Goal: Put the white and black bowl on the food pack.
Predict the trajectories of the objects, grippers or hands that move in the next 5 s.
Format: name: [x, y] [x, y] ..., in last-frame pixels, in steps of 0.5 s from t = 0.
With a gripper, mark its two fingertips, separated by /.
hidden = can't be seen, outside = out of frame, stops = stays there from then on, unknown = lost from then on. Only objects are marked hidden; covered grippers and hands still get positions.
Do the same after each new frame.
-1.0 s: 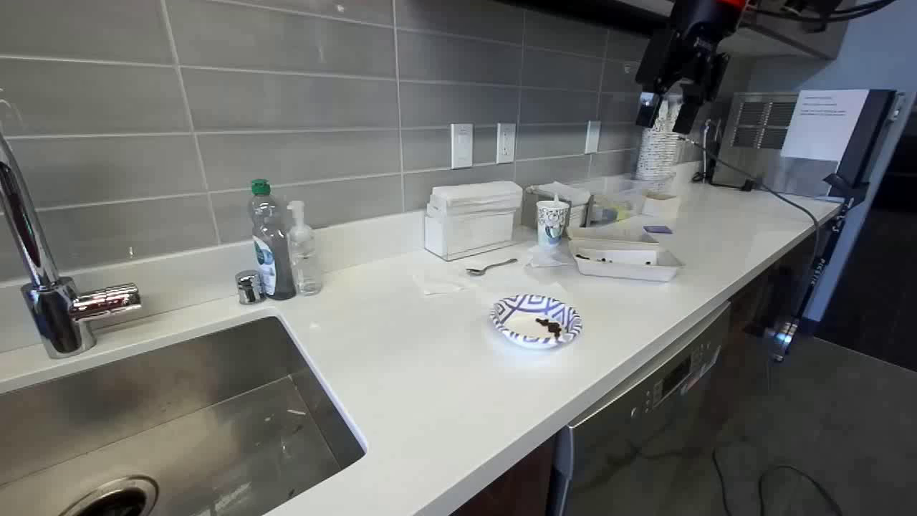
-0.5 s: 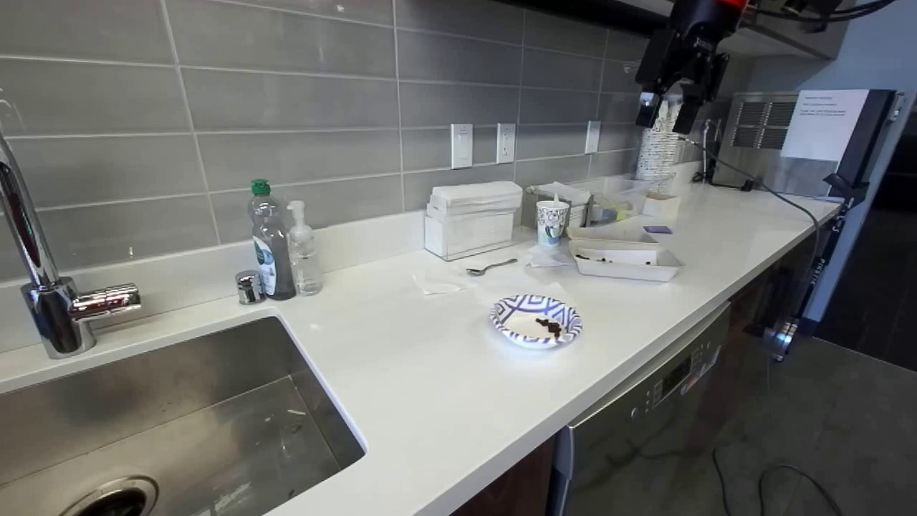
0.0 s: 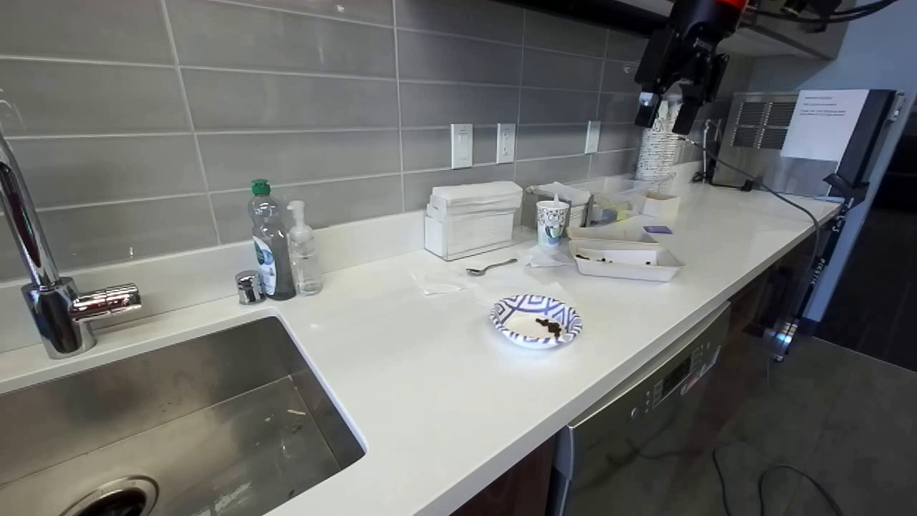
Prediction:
blue and white patterned paper bowl: [536, 321] [536, 321] [536, 321] [536, 321] [536, 321] [535, 322] [537, 317] [562, 267] [576, 239] [587, 218] [595, 200]
gripper: [679, 134]/[645, 128] [663, 187]/[626, 179] [643, 252]/[611, 248] [609, 292]/[572, 289] [590, 316]/[554, 314] [575, 328]/[560, 327] [563, 321]/[560, 321] [587, 275]/[585, 275] [625, 205]/[623, 205] stops

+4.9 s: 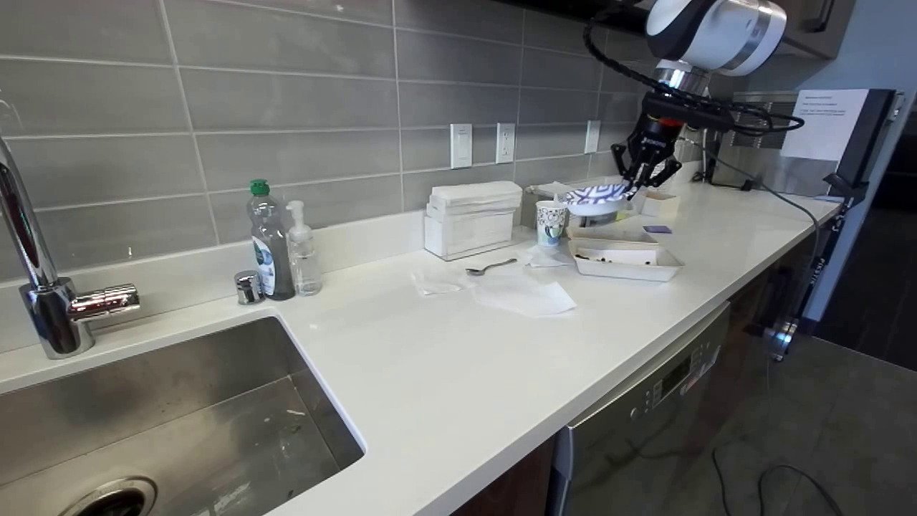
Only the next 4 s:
blue and white patterned paper bowl: [596, 199] [591, 206] [586, 211] [592, 210] [607, 213] [612, 223] [610, 229] [611, 236] [612, 238]
gripper: [629, 202]/[626, 201] [623, 209]/[620, 209] [609, 216]/[607, 215] [618, 214]/[616, 213] [635, 218]/[634, 217] [638, 229]/[637, 228] [637, 232]/[629, 228] [665, 187]/[633, 181] [691, 153]/[646, 152]

